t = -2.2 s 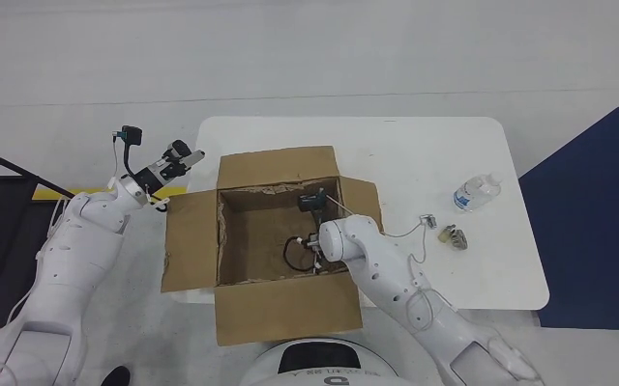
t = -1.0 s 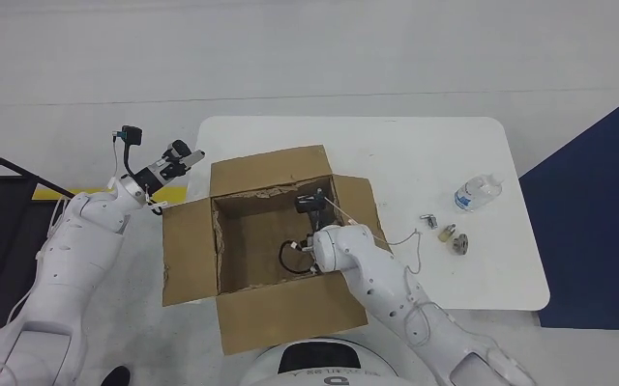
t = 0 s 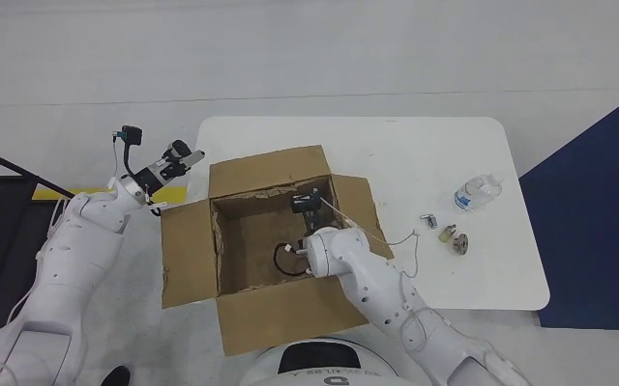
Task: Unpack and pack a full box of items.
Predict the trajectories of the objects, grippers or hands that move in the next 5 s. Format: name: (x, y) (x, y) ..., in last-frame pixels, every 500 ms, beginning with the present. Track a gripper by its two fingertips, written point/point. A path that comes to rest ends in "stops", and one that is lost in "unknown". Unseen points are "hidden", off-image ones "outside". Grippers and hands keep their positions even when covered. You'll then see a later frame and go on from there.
long metal rod: hidden hidden hidden (312, 237) (312, 237) (313, 231) (317, 214) (329, 207) (374, 215) (441, 228) (424, 238)
robot's right gripper: (309, 238)/(309, 238) (286, 228)/(308, 220) (275, 239)/(328, 223) (292, 239)/(313, 233) (307, 237)/(315, 235) (311, 232)/(313, 231) (301, 209)/(304, 209) (329, 205)/(333, 204) (352, 206)/(355, 205) (438, 228)/(442, 228) (417, 237)/(420, 236)

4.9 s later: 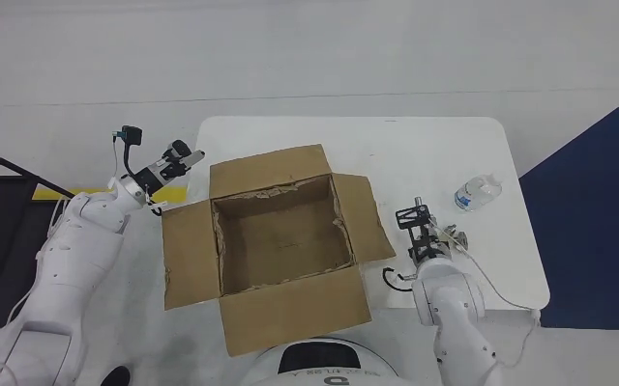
robot's right gripper: (420, 236)/(423, 235) (416, 240)/(419, 239) (416, 237)/(419, 236) (415, 236)/(420, 234) (418, 233)/(432, 227) (427, 223)/(474, 219) (421, 224)/(486, 221) (421, 224)/(486, 221) (421, 224)/(486, 221) (448, 194)/(507, 206) (457, 176)/(511, 195)

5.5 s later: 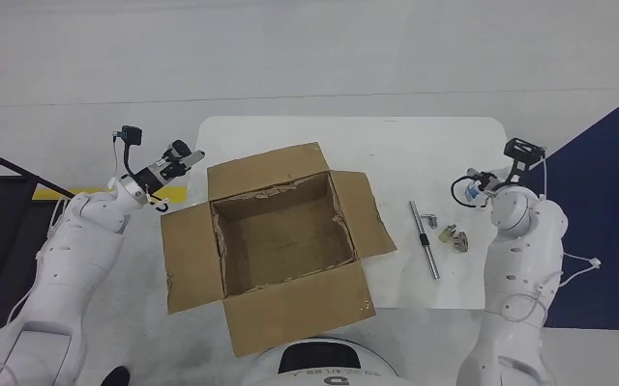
cardboard box: (280, 238) (280, 238) (280, 238) (280, 238) (280, 238) (280, 238) (294, 234) (304, 232) stops
clear plastic bottle: (486, 187) (476, 174) (467, 160) (388, 172) (326, 194) (308, 212) (319, 207) (327, 198) (328, 197) (321, 201) (299, 229)
robot's right gripper: (465, 168)/(515, 188) (480, 167)/(503, 175) (463, 153)/(490, 157) (373, 175)/(397, 163) (311, 215)/(329, 192) (312, 204)/(312, 204) (317, 185)/(340, 169) (316, 179)/(345, 161) (326, 182)/(377, 156) (326, 186)/(378, 164) (286, 230)/(328, 187)

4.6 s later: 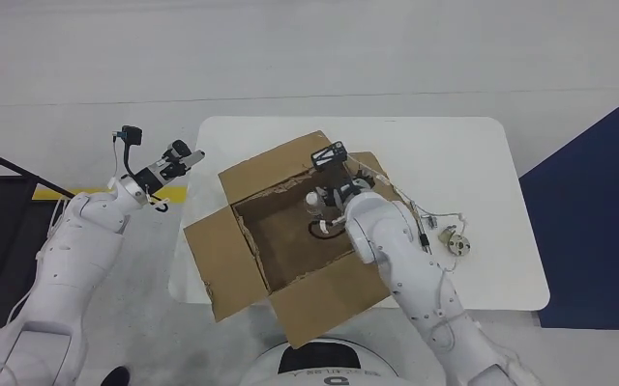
clear plastic bottle: (319, 202) (294, 235) (301, 238) stops
round metal flange: (458, 245) (459, 242) hidden hidden hidden hidden (458, 245) (459, 247) (473, 245) (472, 240) (402, 237)
robot's right gripper: (313, 192)/(365, 166) (294, 219)/(342, 180) (311, 214)/(364, 181) (405, 222)/(459, 226) (426, 229)/(471, 241) (474, 232)/(489, 259) (467, 243)/(474, 257) (460, 244)/(465, 254) (478, 248)/(478, 249) (475, 239)/(475, 240) (422, 233)/(422, 233)

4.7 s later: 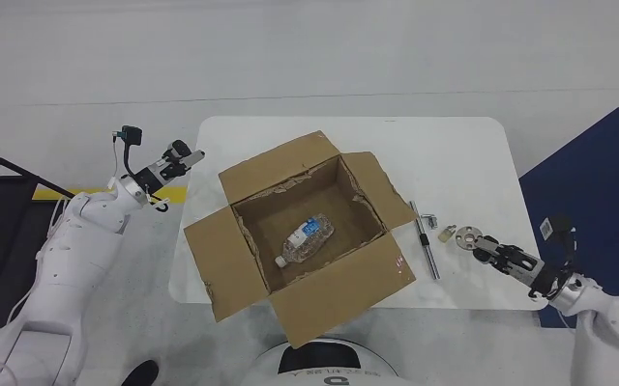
round metal flange: (469, 237) (358, 237) (330, 237) hidden (362, 238) (362, 238) (362, 238) (361, 239) (360, 239) (359, 239) hidden
small brass-coloured fitting: (447, 233) hidden hidden hidden (447, 233) (447, 233) (447, 231) (430, 226) (386, 216) (351, 208) hidden
robot's right gripper: (475, 239)/(475, 240) (363, 240)/(363, 239) (327, 241)/(328, 241) (318, 219)/(362, 213) (441, 215)/(476, 244) (442, 224)/(461, 235) (442, 227)/(447, 230) (439, 216)/(443, 219) (406, 217)/(409, 219) (329, 205)/(333, 205) (285, 209)/(289, 208)

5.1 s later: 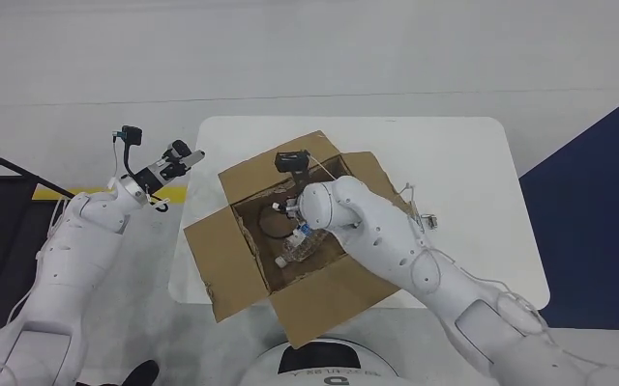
cardboard box: (304, 232) (304, 232) (302, 231) (289, 229) (273, 227) stops
clear plastic bottle: (304, 238) (304, 238) (303, 238) (294, 238) (279, 236) stops
round metal flange: hidden hidden (357, 238) (344, 230) (328, 220) stops
small silver elbow fitting: (429, 220) (429, 220) (429, 220) hidden hidden hidden hidden hidden (427, 220) (417, 214) (398, 206)
robot's right gripper: (281, 208)/(292, 206) (309, 183)/(347, 192) (380, 226)/(419, 249) (349, 200)/(380, 210) (344, 179)/(380, 193) (359, 184)/(407, 207) (419, 201)/(460, 230) (416, 206)/(446, 223) (429, 211)/(441, 219) (425, 201)/(435, 211) (373, 198)/(373, 198)

